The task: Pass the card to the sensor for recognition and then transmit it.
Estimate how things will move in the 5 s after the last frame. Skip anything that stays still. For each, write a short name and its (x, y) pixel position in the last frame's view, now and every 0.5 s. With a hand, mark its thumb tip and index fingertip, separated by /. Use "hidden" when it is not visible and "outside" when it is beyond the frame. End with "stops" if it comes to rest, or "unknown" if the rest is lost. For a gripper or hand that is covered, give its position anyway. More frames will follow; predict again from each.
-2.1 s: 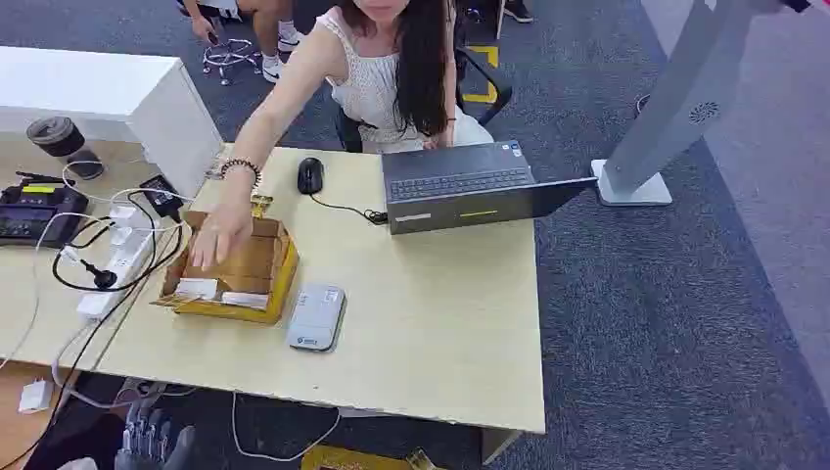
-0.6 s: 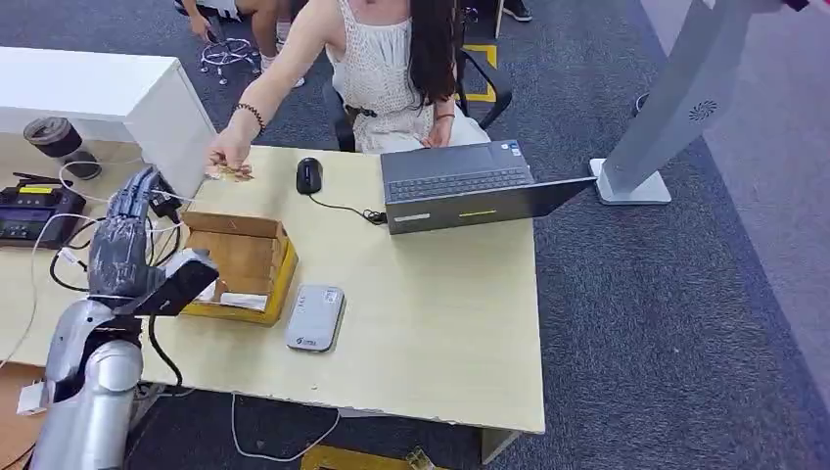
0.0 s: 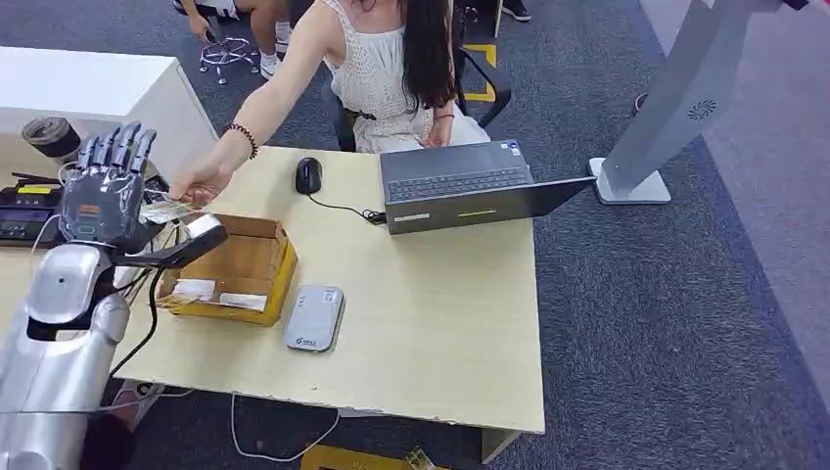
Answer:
yellow printed card: (165, 210) (164, 201) (176, 194) (229, 219) (286, 264) (291, 283) (294, 295) (294, 275) (274, 177) (261, 157) (342, 202)
robot hand: (161, 214)/(152, 131) (162, 204)/(163, 169) (174, 201)/(179, 181) (225, 226)/(232, 207) (285, 270)/(293, 251) (289, 289)/(298, 270) (293, 300)/(302, 281) (291, 280)/(300, 263) (263, 184)/(271, 168) (252, 166)/(261, 145) (276, 217)/(286, 139)
human hand on the left: (176, 199)/(185, 208) (162, 181)/(171, 195) (211, 177)/(211, 190) (278, 168)/(270, 179) (285, 173)/(276, 187) (285, 172)/(276, 187) (284, 170)/(276, 187) (284, 169)/(276, 186) (285, 166)/(297, 173) (255, 139)/(263, 161) (322, 182)/(317, 192)

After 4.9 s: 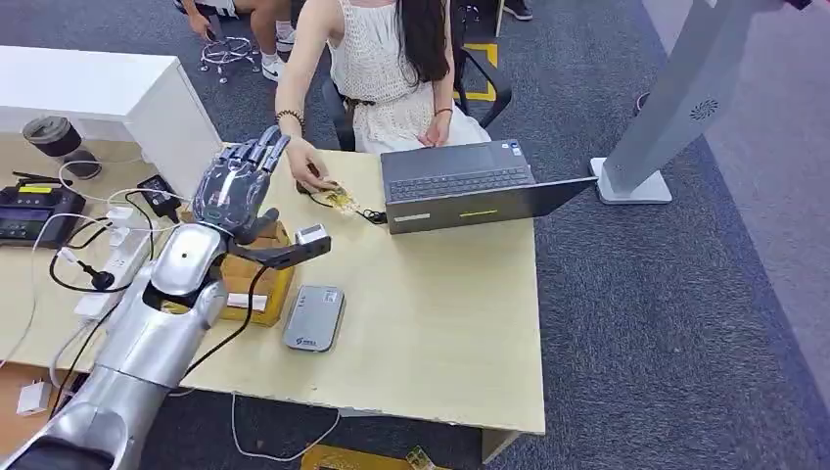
glossy beige card: hidden hidden (174, 301) (174, 301) (174, 301) (174, 301) (174, 301) hidden (230, 309) (227, 313) (224, 282)
robot hand: (274, 213)/(285, 136) (284, 231)/(290, 152) (259, 378)/(265, 300) (241, 355)/(238, 279) (239, 336)/(231, 263) (246, 327)/(235, 255) (241, 327)/(230, 254) (228, 330)/(214, 257) (219, 318)/(219, 299) (218, 319)/(218, 301) (214, 287)/(214, 269)
human hand on the left: (331, 186)/(327, 195) (285, 166)/(276, 179) (285, 179)/(280, 188) (284, 179)/(279, 188) (284, 178)/(279, 187) (284, 178)/(279, 187) (284, 178)/(279, 187) (284, 178)/(279, 187) (284, 178)/(279, 187) (285, 178)/(284, 188) (274, 186)/(263, 191)

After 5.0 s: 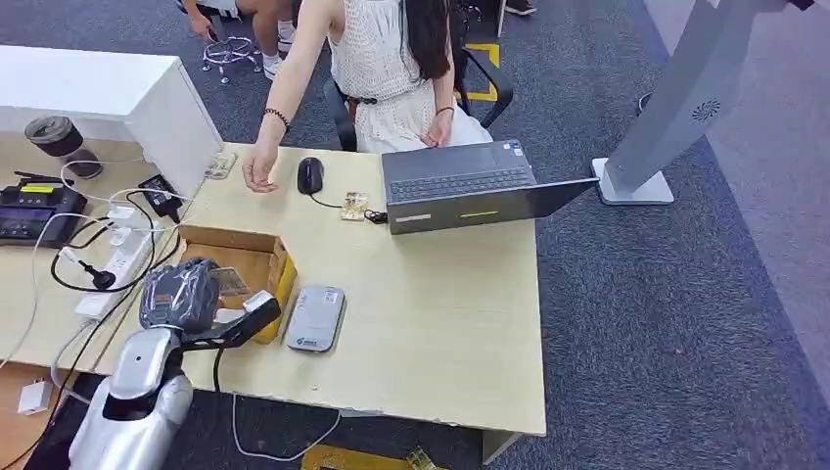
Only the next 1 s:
glossy beige card: (224, 282) (231, 220) (233, 196)
robot hand: (214, 287)/(214, 269) (240, 168)/(232, 147) (258, 117)/(247, 96)
human hand on the left: (274, 186)/(263, 191) (264, 153)/(256, 168) (248, 175)/(240, 187)

